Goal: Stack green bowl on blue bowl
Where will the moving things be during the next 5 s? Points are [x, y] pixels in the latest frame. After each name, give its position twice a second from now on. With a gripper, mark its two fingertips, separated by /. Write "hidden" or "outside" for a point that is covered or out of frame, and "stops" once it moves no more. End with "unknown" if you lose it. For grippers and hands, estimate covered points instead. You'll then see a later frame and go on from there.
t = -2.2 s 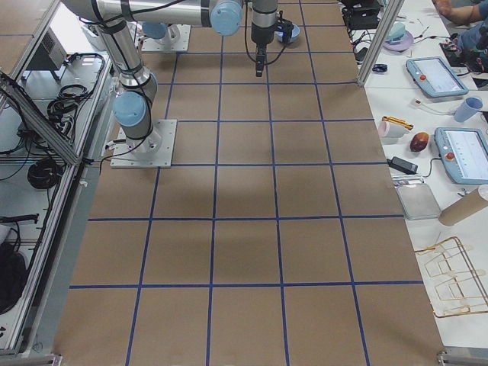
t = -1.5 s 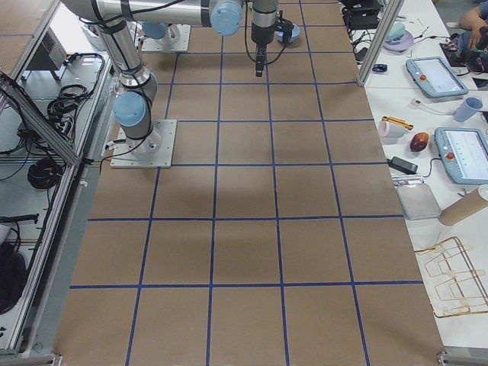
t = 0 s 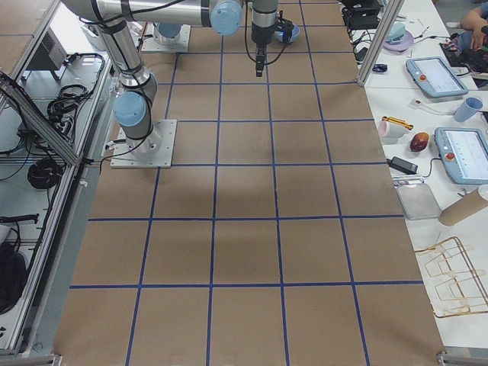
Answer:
robot's left gripper: outside outside outside outside outside outside/[251, 2] [250, 1]/[250, 5] [249, 3]/[249, 6] [249, 5]/[249, 6] [248, 3]/[248, 4] [248, 1]/[248, 1]

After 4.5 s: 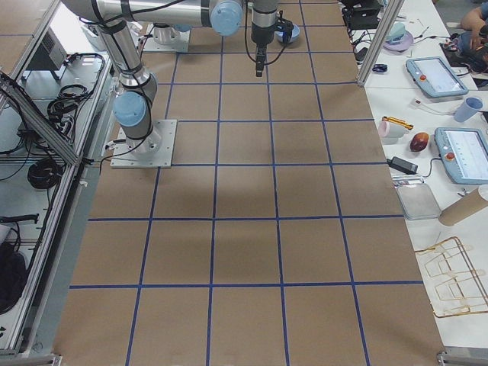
green bowl: hidden hidden hidden hidden [281, 1] [285, 4] [291, 8] [292, 11] [293, 14] [291, 19] [289, 24]
robot's left gripper: [248, 3]/[248, 4] [248, 1]/[248, 1] outside outside [269, 0]/[269, 1] [275, 6]/[275, 6] [280, 12]/[280, 12] [282, 16]/[282, 16] stops

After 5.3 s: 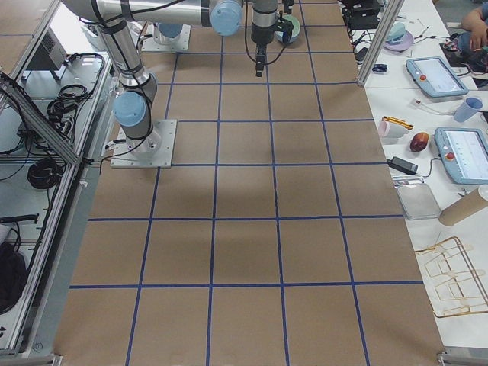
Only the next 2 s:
robot's left gripper: [279, 14]/[283, 15] [278, 5]/[283, 8] outside outside outside

